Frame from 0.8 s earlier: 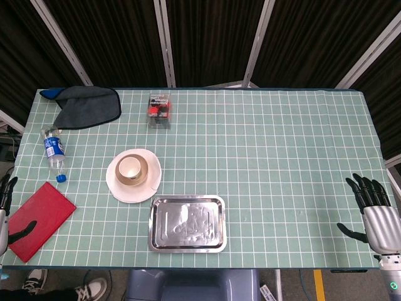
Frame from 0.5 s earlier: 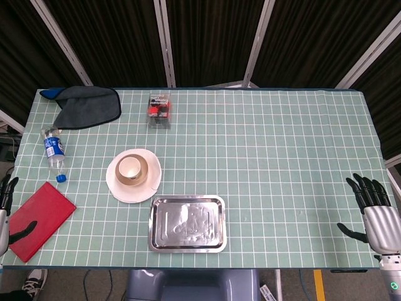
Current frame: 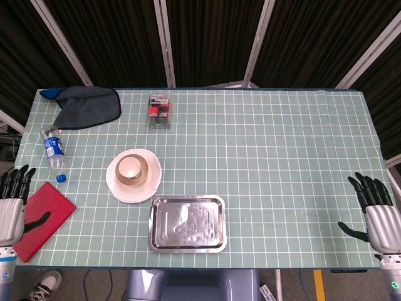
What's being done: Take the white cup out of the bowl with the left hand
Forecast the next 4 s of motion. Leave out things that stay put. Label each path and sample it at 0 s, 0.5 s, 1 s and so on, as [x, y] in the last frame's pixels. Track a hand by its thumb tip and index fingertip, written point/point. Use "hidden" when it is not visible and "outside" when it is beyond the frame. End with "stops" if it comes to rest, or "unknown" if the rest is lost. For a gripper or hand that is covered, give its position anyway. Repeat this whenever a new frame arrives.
white cup: [130, 167] [130, 167] [130, 167] [129, 167] [127, 167] [124, 184] [126, 208] [127, 210] [127, 212]
left hand: [49, 213]/[34, 169] [88, 186]/[90, 166] [109, 182]/[111, 168] [121, 179]/[124, 170] [120, 179]/[122, 175] [116, 195]/[118, 191] [117, 218]/[119, 214] [118, 223]/[124, 208] [115, 228]/[127, 194]
right hand: [339, 223]/[349, 177] [341, 222]/[353, 176] [343, 221]/[355, 175] [344, 221]/[357, 174] [344, 221]/[357, 174] [343, 221]/[356, 175] stops

